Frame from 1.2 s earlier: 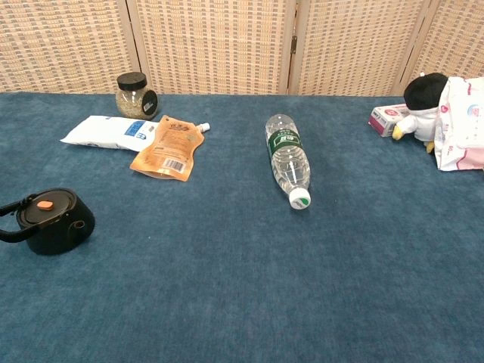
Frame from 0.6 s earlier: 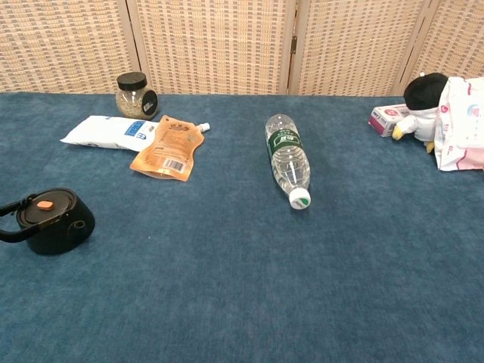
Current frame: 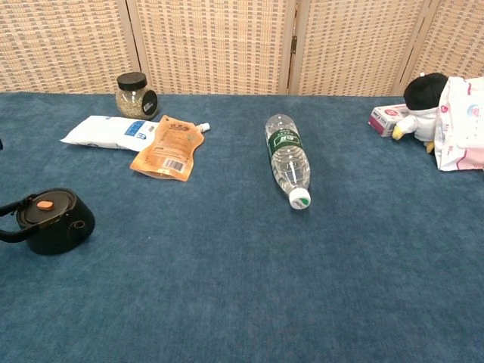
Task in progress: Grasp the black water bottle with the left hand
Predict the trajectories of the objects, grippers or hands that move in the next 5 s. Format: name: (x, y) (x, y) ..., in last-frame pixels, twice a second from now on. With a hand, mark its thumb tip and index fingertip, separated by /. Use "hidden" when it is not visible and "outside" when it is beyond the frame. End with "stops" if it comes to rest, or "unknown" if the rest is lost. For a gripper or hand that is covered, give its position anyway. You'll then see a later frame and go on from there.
black kettle with orange lid knob: (53, 222) (53, 222) (53, 222) (53, 222) (53, 222) (53, 222) (53, 223) (53, 227) (55, 231) (46, 219) (36, 205)
left robot hand: outside (12, 207)/(25, 191) (21, 217)/(24, 206) (22, 229)/(16, 217) (24, 241)/(10, 227) (27, 255)/(11, 241) (34, 268)/(12, 254) (46, 263)/(10, 256) (63, 228)/(16, 227) (54, 175)/(10, 190) (41, 146)/(3, 168)

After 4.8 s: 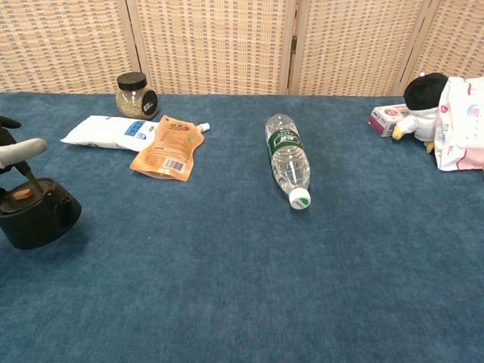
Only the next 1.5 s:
black kettle with orange lid knob: (38, 209) (33, 199) (14, 188) (17, 193)
left robot hand: (45, 144)/(5, 169) (35, 147)/(2, 165) (25, 150)/(0, 163) (24, 150)/(0, 163)

